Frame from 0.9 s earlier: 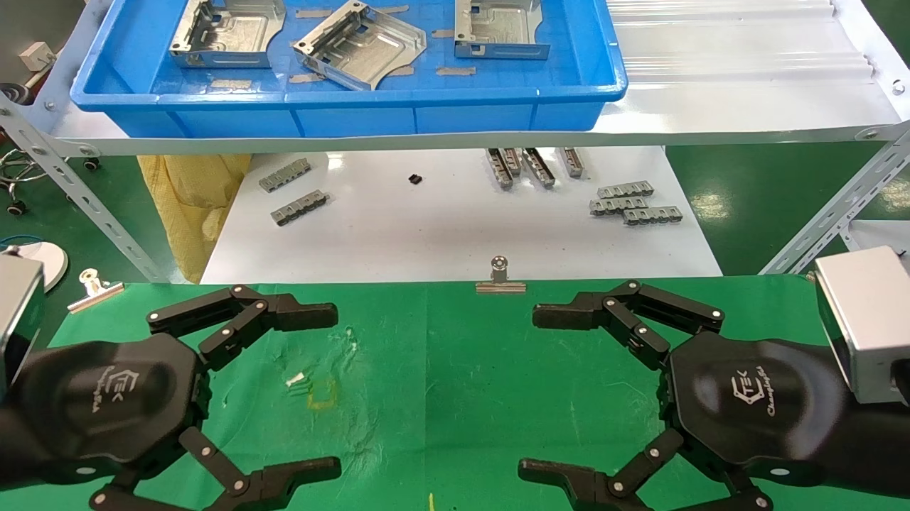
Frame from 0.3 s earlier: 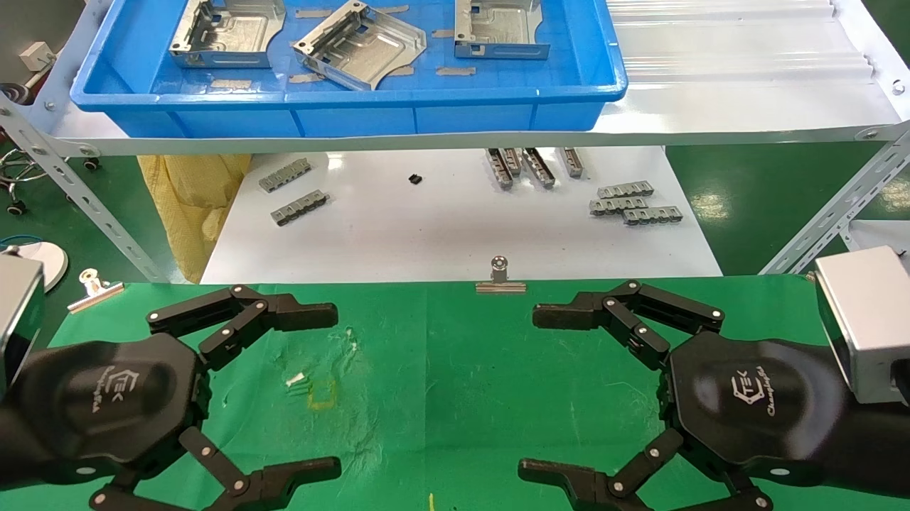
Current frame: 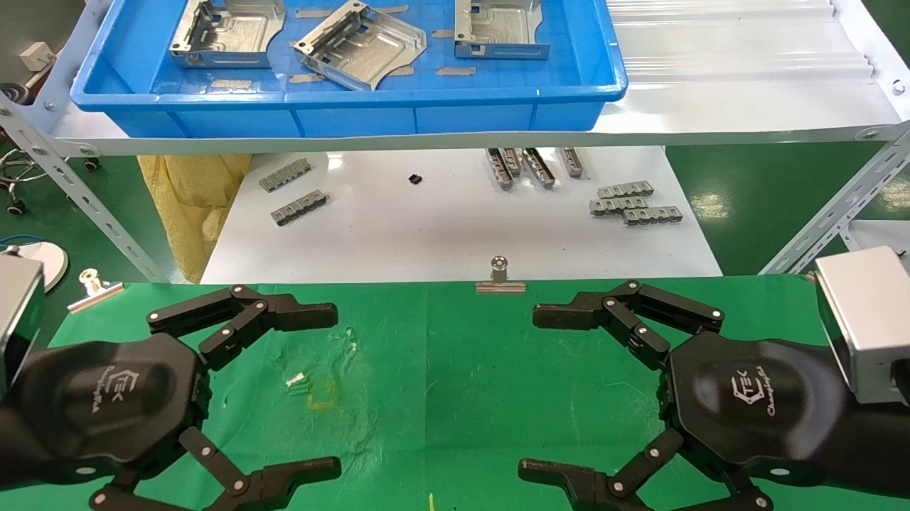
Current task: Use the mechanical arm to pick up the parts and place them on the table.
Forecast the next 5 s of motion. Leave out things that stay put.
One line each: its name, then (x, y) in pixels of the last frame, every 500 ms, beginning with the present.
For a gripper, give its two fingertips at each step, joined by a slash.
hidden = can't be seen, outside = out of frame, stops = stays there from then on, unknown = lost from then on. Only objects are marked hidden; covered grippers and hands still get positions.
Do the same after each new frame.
silver sheet-metal bracket: (358, 45) (358, 45) (358, 45) (358, 45) (358, 45) (358, 45) (358, 45) (359, 45) (361, 40) (361, 15) (354, 69)
robot's left gripper: (334, 452)/(333, 327) (334, 452)/(333, 327) (334, 452)/(333, 327) (334, 452)/(333, 327) (341, 356)/(329, 247) (371, 27)/outside (367, 30)/outside (358, 43)/(314, 14) (349, 34)/(321, 17) outside outside
robot's right gripper: (577, 449)/(576, 329) (576, 448)/(575, 330) (567, 435)/(568, 338) (555, 406)/(557, 358) (552, 387)/(552, 375) (552, 384)/(552, 378) (552, 384)/(552, 378) (552, 384)/(552, 378) (552, 391)/(553, 371) (558, 415)/(560, 351) (571, 440)/(571, 335)

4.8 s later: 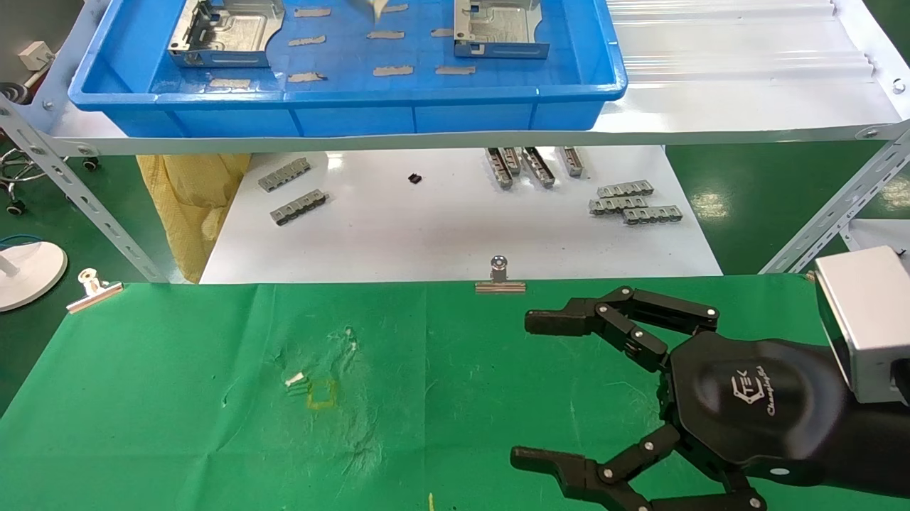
silver sheet-metal bracket: (361, 0) (344, 172) (326, 345) (322, 381) stops
robot's left gripper: outside (365, 80)/(362, 66) (336, 304)/(336, 293) (326, 345)/(327, 335) (334, 340)/(333, 320) (334, 309)/(323, 270) (336, 315)/(320, 259) (337, 316)/(320, 252) (336, 336)/(321, 259) (335, 399)/(327, 296) (334, 474)/(335, 340)
robot's right gripper: (566, 432)/(567, 340) (576, 447)/(575, 331) stops

